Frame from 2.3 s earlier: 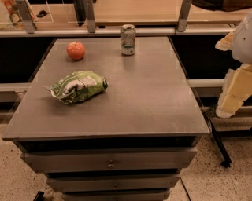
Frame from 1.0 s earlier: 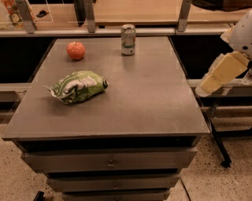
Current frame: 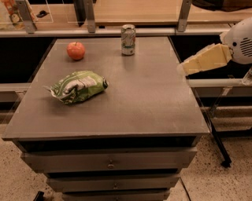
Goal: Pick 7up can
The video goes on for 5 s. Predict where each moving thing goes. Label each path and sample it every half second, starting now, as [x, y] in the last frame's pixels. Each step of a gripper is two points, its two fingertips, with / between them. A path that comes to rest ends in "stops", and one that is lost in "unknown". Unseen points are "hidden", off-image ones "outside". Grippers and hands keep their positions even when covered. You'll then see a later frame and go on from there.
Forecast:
robot gripper: [180, 70]/[221, 36] [173, 69]/[217, 38] [147, 70]/[191, 42] [117, 71]/[160, 48] [110, 69]/[149, 49] [115, 66]/[153, 47] [120, 64]/[157, 44] [122, 59]/[157, 39] [121, 57]/[156, 37] [119, 54]/[153, 32] [121, 52]/[154, 30]

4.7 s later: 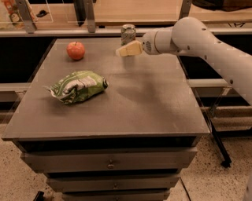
robot gripper: [118, 53]/[152, 31] [122, 51]/[154, 30] [126, 49]/[156, 28] [120, 49]/[150, 28] [115, 49]/[143, 28] [115, 48]/[143, 30] [118, 46]/[147, 30] [116, 48]/[144, 31] [118, 47]/[137, 35] [119, 46]/[132, 38] [120, 46]/[132, 38]

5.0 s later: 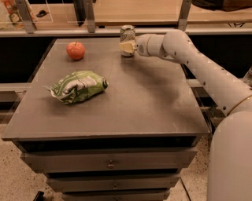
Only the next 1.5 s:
7up can: [128, 41] [129, 36] [132, 29] [134, 25]
robot gripper: [120, 46]/[132, 38] [121, 42]/[134, 34] [124, 36]/[137, 27] [126, 31]/[139, 23]

